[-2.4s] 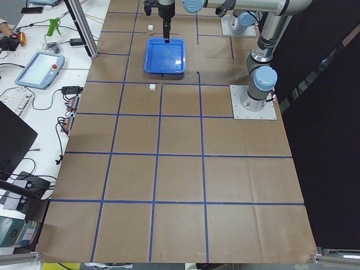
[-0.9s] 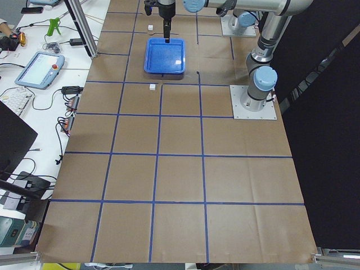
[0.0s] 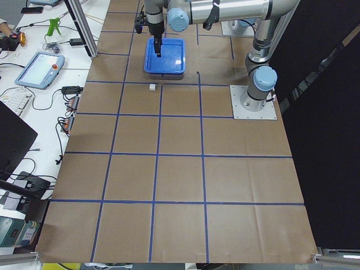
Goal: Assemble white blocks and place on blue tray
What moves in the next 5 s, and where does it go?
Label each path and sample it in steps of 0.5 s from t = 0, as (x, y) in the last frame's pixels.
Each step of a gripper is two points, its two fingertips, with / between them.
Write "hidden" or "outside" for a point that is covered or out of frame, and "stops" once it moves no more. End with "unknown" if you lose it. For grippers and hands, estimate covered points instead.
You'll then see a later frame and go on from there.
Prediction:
white block: (152, 87) (152, 87) (152, 87) (152, 87) (152, 85) (152, 82) (155, 71) (158, 60) (161, 55) (164, 51) (165, 55)
white block: hidden hidden hidden (150, 28) (150, 28) (150, 28) hidden hidden hidden (151, 26) (149, 20)
robot's left gripper: (156, 62)/(157, 51) (148, 79)/(149, 68) (148, 91)/(150, 81) (149, 94)/(152, 84) (150, 92)/(152, 84) (150, 89)/(151, 85) (152, 73)/(153, 69) (161, 55)/(162, 51) (163, 51)/(165, 48) (162, 51)/(166, 50) (163, 55)/(168, 54)
robot's right gripper: outside outside outside (151, 0)/outside (152, 11)/(140, 10) (155, 20)/(144, 19) (155, 24)/(144, 23) (156, 26)/(144, 25) (154, 26)/(145, 26) (152, 26)/(147, 26) (150, 22)/(145, 21)

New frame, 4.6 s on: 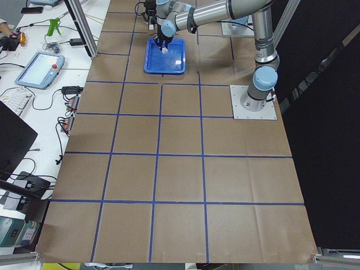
white block: (165, 50) (165, 56) stops
white block: (151, 26) (148, 18) (152, 12) (155, 10) (156, 12) (159, 16) (160, 26) (161, 37) (162, 47) (163, 50) (164, 52)
robot's left gripper: (162, 52)/(166, 51) (163, 56)/(168, 55) (164, 57)/(169, 57) (162, 54)/(174, 54) (160, 47)/(173, 47) (164, 40)/(177, 36) (171, 42)/(183, 35) (178, 41)/(184, 32) (177, 42)/(177, 32) stops
robot's right gripper: (152, 26)/(147, 26) (149, 20)/(144, 19) (152, 12)/(147, 11) (157, 11)/(152, 10) (157, 11)/(153, 11) (160, 17)/(155, 16) (162, 27)/(157, 26) (163, 39)/(158, 38) (163, 49)/(158, 48) (163, 52)/(158, 51) (164, 53)/(160, 52)

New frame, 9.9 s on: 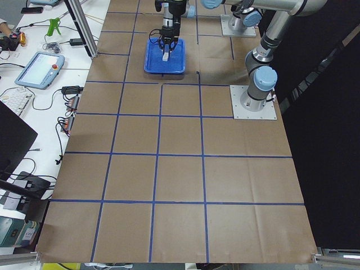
robot's right gripper: (167, 56)/(162, 55) (167, 56)/(162, 55) (167, 56)/(161, 55) (169, 56)/(159, 54) (167, 49)/(155, 46) (169, 33)/(157, 30) (170, 16)/(162, 10) (170, 0)/outside outside outside outside

